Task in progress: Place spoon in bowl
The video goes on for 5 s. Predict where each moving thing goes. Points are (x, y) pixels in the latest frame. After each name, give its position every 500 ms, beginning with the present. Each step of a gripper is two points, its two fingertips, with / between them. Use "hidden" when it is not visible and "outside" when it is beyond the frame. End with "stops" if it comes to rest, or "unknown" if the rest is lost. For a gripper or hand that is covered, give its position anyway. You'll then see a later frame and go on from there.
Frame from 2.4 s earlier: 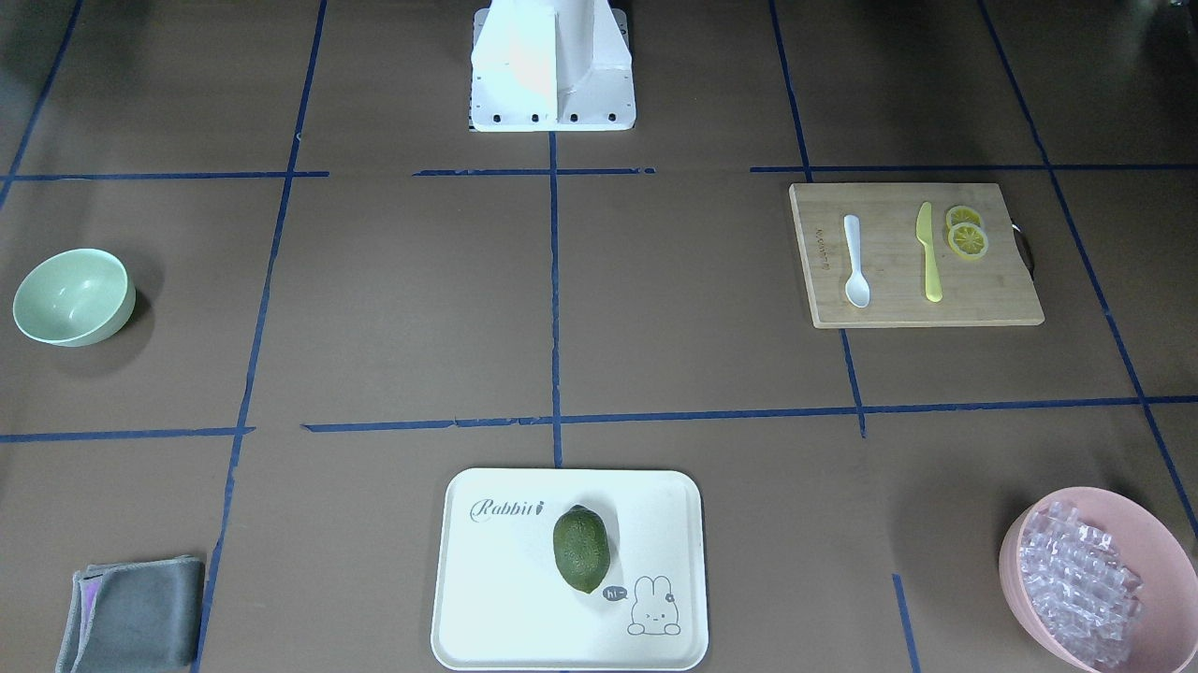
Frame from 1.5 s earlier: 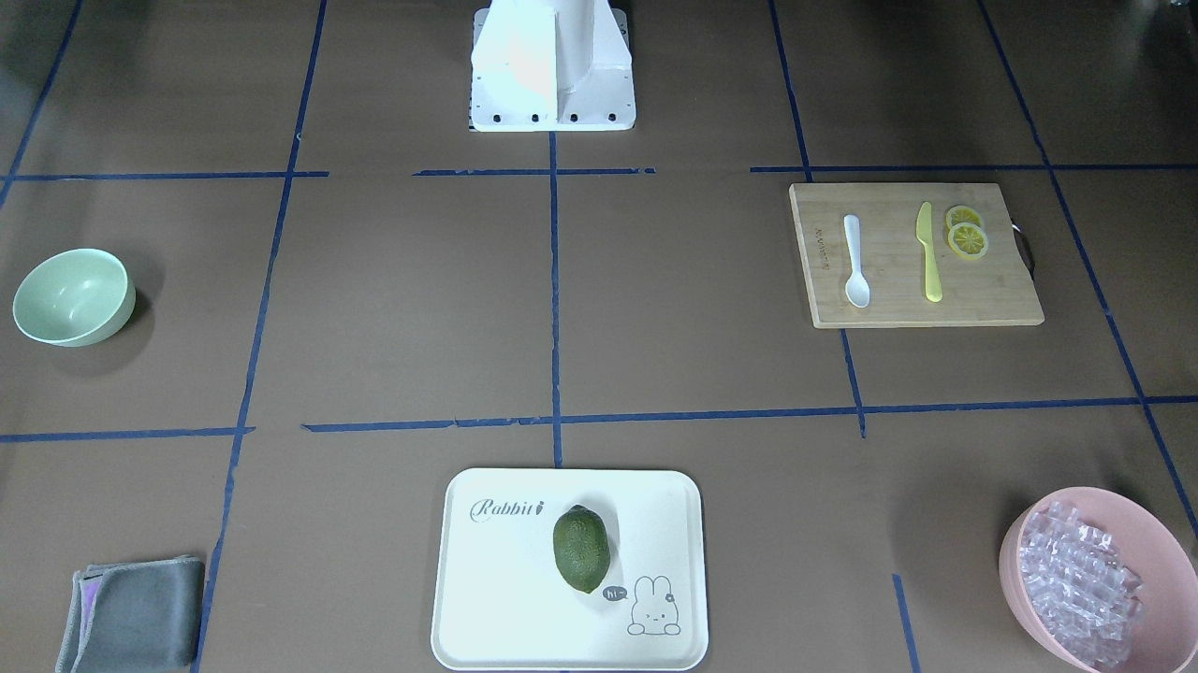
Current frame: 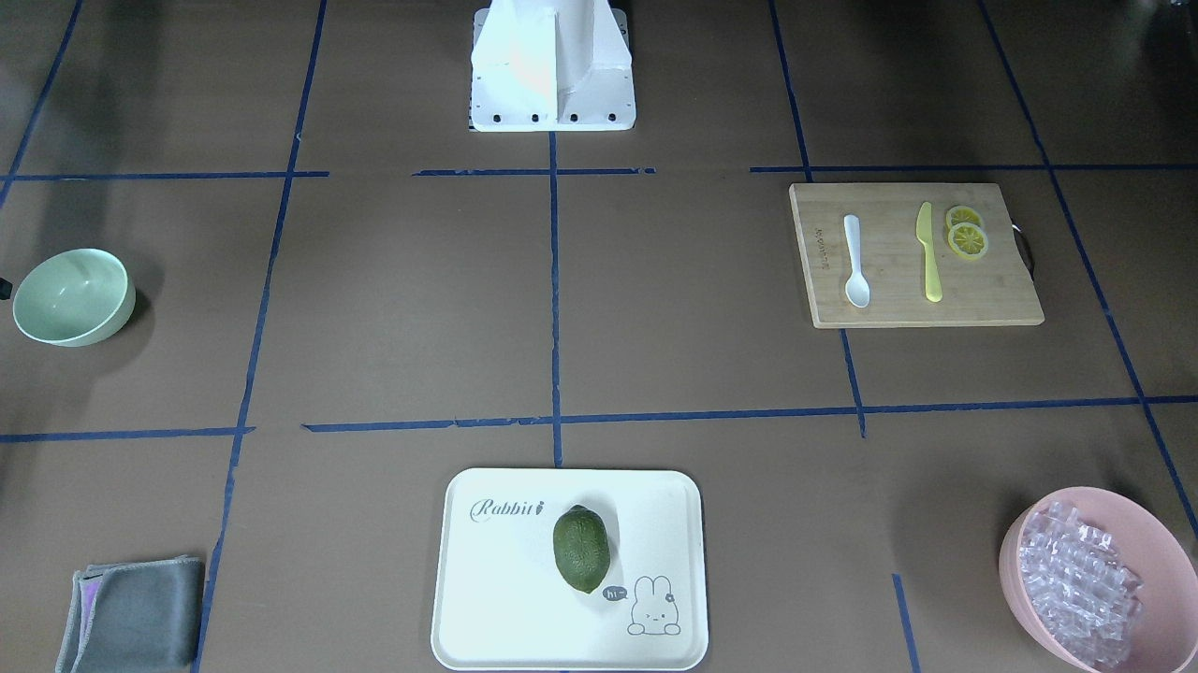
mint green bowl: (73, 297) (73, 297) (73, 297) (89, 298) (172, 302) (256, 306) (355, 306) (481, 298) (529, 295) (542, 294) (554, 294)
robot's right gripper: (2, 290)/outside (36, 290)/outside (47, 292)/outside (29, 299)/(22, 301) (39, 294)/(36, 295) (134, 311)/(130, 311) (328, 300)/(325, 300) (459, 286)/(456, 286) (489, 293)/(486, 292) (511, 286)/(508, 285) (529, 290)/(496, 286)

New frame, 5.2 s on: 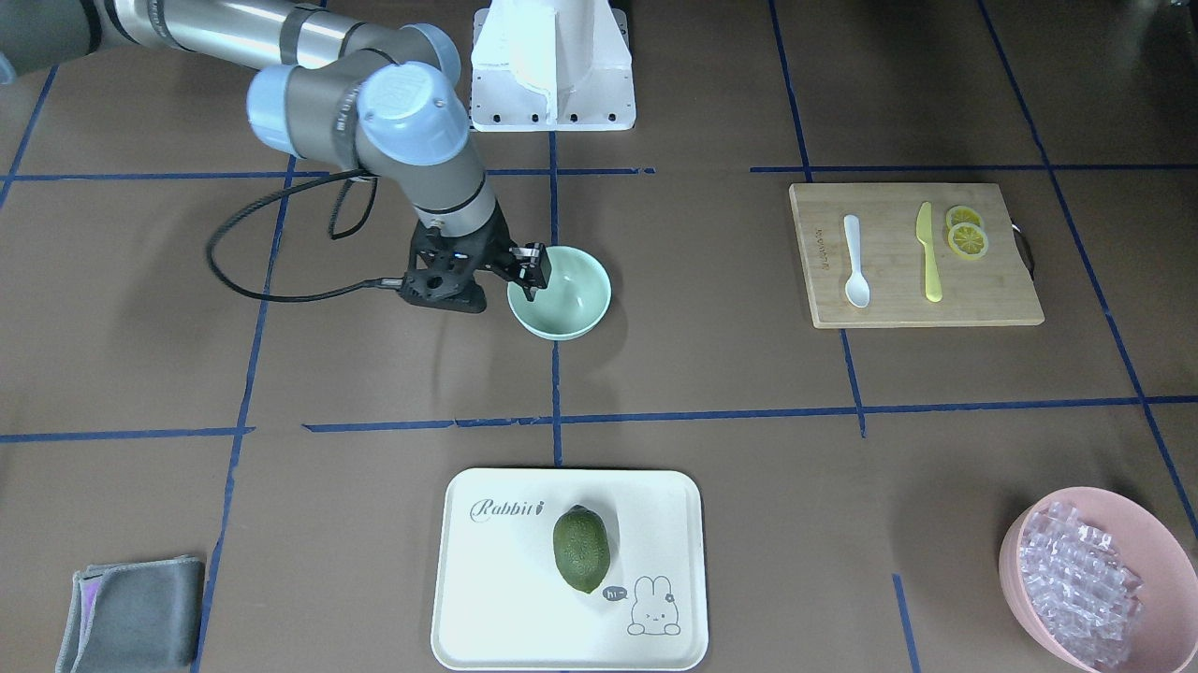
robot's left gripper: outside outside outside outside (1122, 252)/(1050, 231) (971, 255)/(904, 241) (931, 262)/(867, 256) (891, 270)/(835, 264) (871, 270)/(837, 265) stops
robot's right gripper: (528, 295)/(472, 287) (389, 341)/(311, 336) (42, 367)/outside outside outside stops

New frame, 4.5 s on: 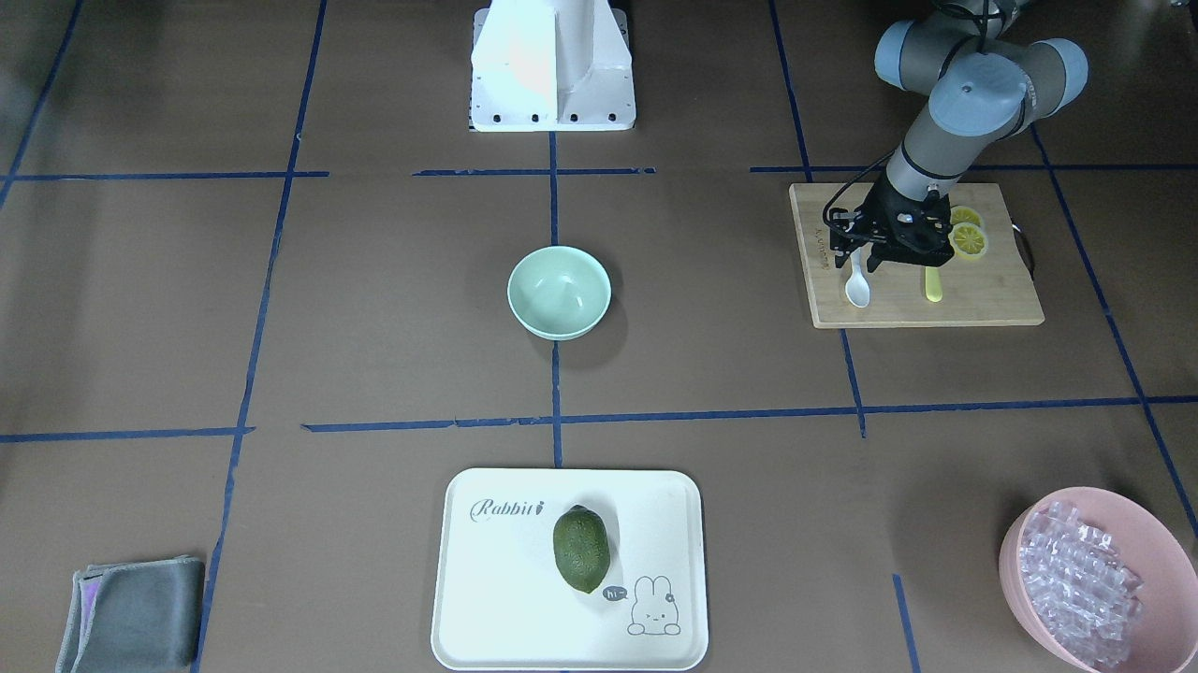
white plastic spoon: (855, 264) (855, 264) (856, 264) (849, 264) (803, 253) (757, 243) (671, 247) (585, 261) (567, 278) stops
robot's left gripper: (868, 269)/(838, 265) (868, 269)/(841, 266) (863, 269)/(847, 267) (857, 267)/(848, 266) (838, 250)/(828, 248) (763, 241)/(754, 239) (652, 237)/(642, 234) (570, 264)/(560, 261) (568, 275)/(546, 268) (607, 279)/(543, 261) (742, 299)/(677, 277)

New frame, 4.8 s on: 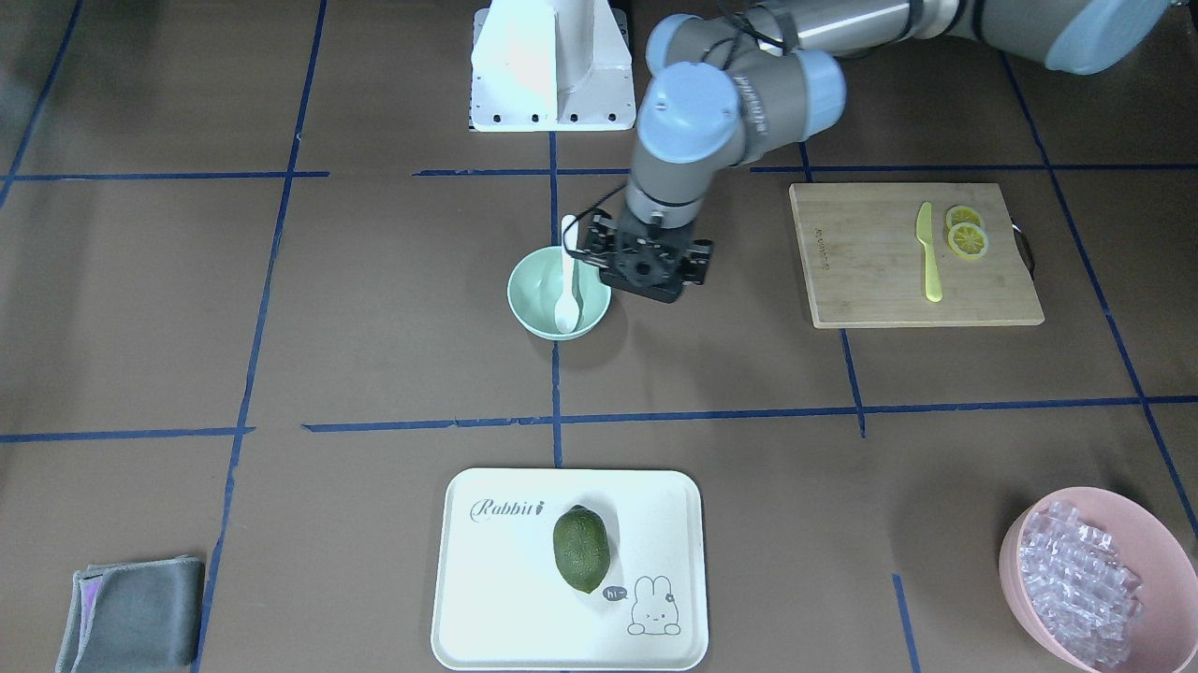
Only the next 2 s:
robot's left gripper: (669, 287)/(605, 268) (863, 310)/(796, 284) (1112, 297)/(1038, 271) outside/(1169, 246) outside

